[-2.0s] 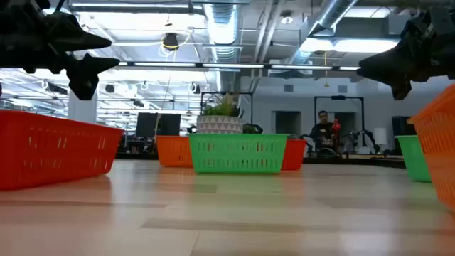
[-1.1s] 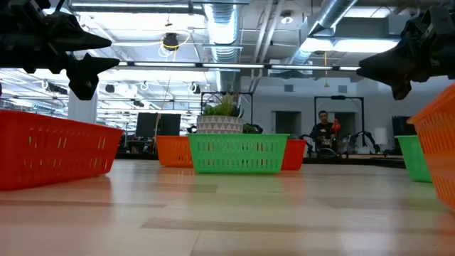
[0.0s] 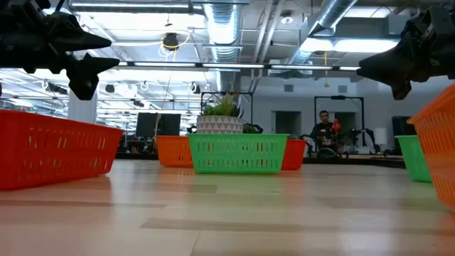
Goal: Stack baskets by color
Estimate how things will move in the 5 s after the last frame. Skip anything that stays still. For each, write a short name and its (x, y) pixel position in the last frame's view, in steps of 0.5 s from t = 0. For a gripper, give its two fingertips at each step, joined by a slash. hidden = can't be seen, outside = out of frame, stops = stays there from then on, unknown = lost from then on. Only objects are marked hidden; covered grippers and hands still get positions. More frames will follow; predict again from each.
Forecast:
red plastic basket: (47, 149) (47, 149) (47, 149) (47, 149) (47, 149) (47, 149) (47, 149) (47, 149) (48, 149) (108, 151) (136, 151)
robot's left gripper: (117, 62)/(110, 46) (118, 63)/(112, 46) (122, 64)/(120, 47) (124, 58)/(123, 41) outside outside (82, 68)/(88, 51) (85, 101)/(89, 99) (80, 139)/(80, 139) (174, 133)/(174, 133) (247, 46)/(247, 46)
robot's right gripper: (358, 68)/(356, 75) (358, 68)/(356, 75) (357, 63)/(355, 72) (358, 37)/(355, 51) outside outside (306, 26)/(308, 37) (307, 28)/(309, 39) (301, 19)/(304, 32) (310, 2)/(312, 18) outside/(310, 16)

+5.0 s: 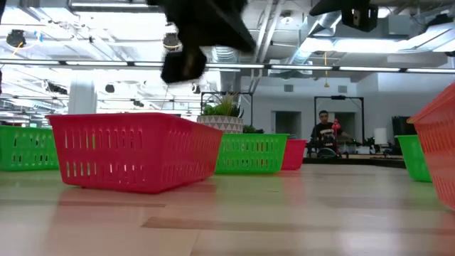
red plastic basket: (136, 151) (136, 151) (137, 151) (138, 151) (139, 151) (139, 151) (139, 151) (144, 137) (174, 86) (238, 37) (284, 88)
robot's left gripper: (247, 46)/(247, 46) outside outside outside outside outside outside outside outside outside outside
robot's right gripper: outside/(310, 16) (266, 49)/(273, 63) (215, 102)/(230, 115) (205, 124)/(238, 145) (197, 121)/(222, 138) (201, 124)/(224, 139) (206, 127)/(226, 139) (192, 148)/(212, 161) (205, 149)/(207, 150) (272, 44)/(272, 44) (288, 95)/(288, 95)

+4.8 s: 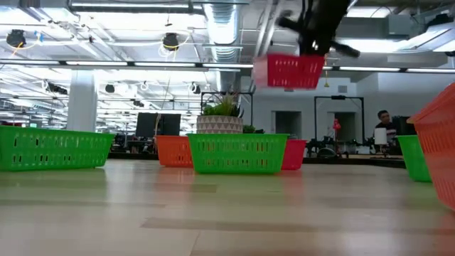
red plastic basket: (288, 72) (278, 113) (276, 117) (275, 121) (273, 125) (279, 134) (276, 144) (276, 150) stops
robot's right gripper: (296, 78)/(297, 78) (287, 112)/(288, 112) (285, 115)/(286, 116) (285, 124)/(286, 125) (282, 124)/(285, 125) (289, 131)/(292, 132) (286, 130)/(293, 132) (283, 126)/(294, 130) (286, 86)/(297, 93) (294, 70)/(304, 78) (290, 72)/(300, 81)

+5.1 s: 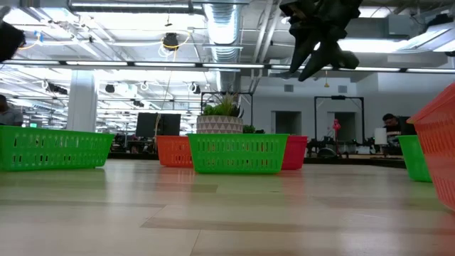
orange plastic basket: hidden (11, 148) (44, 149) (57, 148) (70, 146) (114, 148) (205, 154) (205, 154) (205, 154) (223, 153) (240, 153)
robot's left gripper: outside (40, 130)/(40, 130) (152, 117)/(152, 117) (122, 94)/(122, 94) (104, 145)/(104, 145) (203, 143)/(203, 143) (243, 74)/(243, 74) outside outside outside outside
robot's right gripper: (291, 72)/(300, 81) (289, 71)/(298, 79) (290, 69)/(299, 78) (291, 68)/(300, 77) (291, 68)/(300, 77) (293, 65)/(301, 74) (302, 55)/(312, 66) (299, 75)/(317, 92) (260, 111)/(288, 128) (257, 143)/(285, 155) (269, 149)/(279, 153)

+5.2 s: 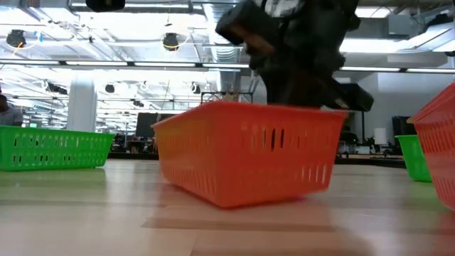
orange plastic basket: (247, 153) (217, 54) (196, 66) (192, 95) (187, 104) (186, 111) (188, 113) (188, 117) (186, 121) (185, 124) (185, 135)
robot's right gripper: (272, 143)/(274, 143) (244, 54)/(244, 54) (220, 74)/(220, 74) (212, 103)/(212, 103) (214, 109)/(214, 109) (211, 111)/(212, 111) (210, 115)/(212, 116) (211, 115)/(213, 117) (207, 122)/(209, 123) stops

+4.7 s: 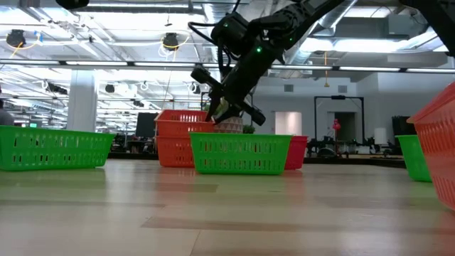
orange plastic basket: (185, 127) (186, 140) (186, 147) (186, 147) (186, 147) (186, 147) hidden hidden hidden hidden hidden
green plastic basket: (47, 148) (47, 148) (47, 148) (47, 148) (49, 147) (80, 148) (131, 150) (184, 152) (215, 154) (215, 154) (239, 153)
robot's left gripper: outside outside outside (72, 62)/(72, 62) (60, 122)/(60, 122) (91, 152)/(91, 152) (183, 126)/(183, 126) (223, 2)/(223, 2) outside outside outside
robot's right gripper: (205, 122)/(210, 126) (204, 122)/(211, 126) (202, 103)/(217, 115) (237, 47)/(252, 61) (253, 37)/(270, 52) (264, 15)/(282, 35) outside/(294, 22) (306, 20)/(327, 39) (288, 90)/(315, 104) (267, 125)/(297, 138) (274, 137)/(282, 140)

